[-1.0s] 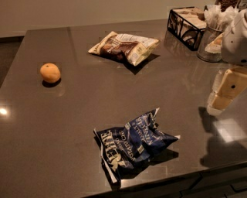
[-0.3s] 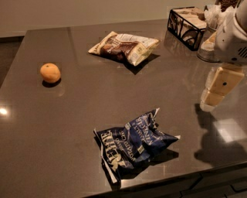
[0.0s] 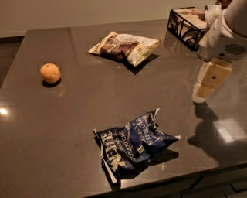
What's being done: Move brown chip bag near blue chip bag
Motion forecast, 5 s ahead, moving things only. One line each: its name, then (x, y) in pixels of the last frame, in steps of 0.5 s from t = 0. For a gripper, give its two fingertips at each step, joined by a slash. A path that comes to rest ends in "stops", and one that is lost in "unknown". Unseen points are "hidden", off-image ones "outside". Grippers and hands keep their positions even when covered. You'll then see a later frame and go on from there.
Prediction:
brown chip bag: (124, 48) (124, 48) (124, 48) (124, 48) (124, 48) (124, 48) (124, 48) (124, 48) (121, 48) (123, 53) (134, 59)
robot gripper: (198, 101)/(201, 43) (187, 85)/(196, 38) (170, 72)/(184, 34) (155, 69)/(171, 36) (140, 65)/(158, 38) (129, 63)/(149, 40) (129, 63)/(147, 41) (128, 63)/(145, 43) (130, 61)/(139, 51) (137, 60)/(142, 55) (152, 60)/(155, 56)

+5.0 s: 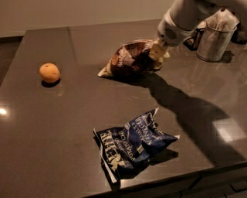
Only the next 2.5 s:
brown chip bag: (134, 59) (146, 73) (151, 89) (153, 96) (156, 102) (157, 107)
blue chip bag: (133, 144) (133, 144) (133, 144) (135, 147) (136, 150) (137, 152)
robot gripper: (152, 60)/(155, 56) (168, 73)/(170, 68) (179, 89)/(179, 81) (177, 97)/(183, 75) (175, 106)/(186, 69) (174, 111)/(189, 65)

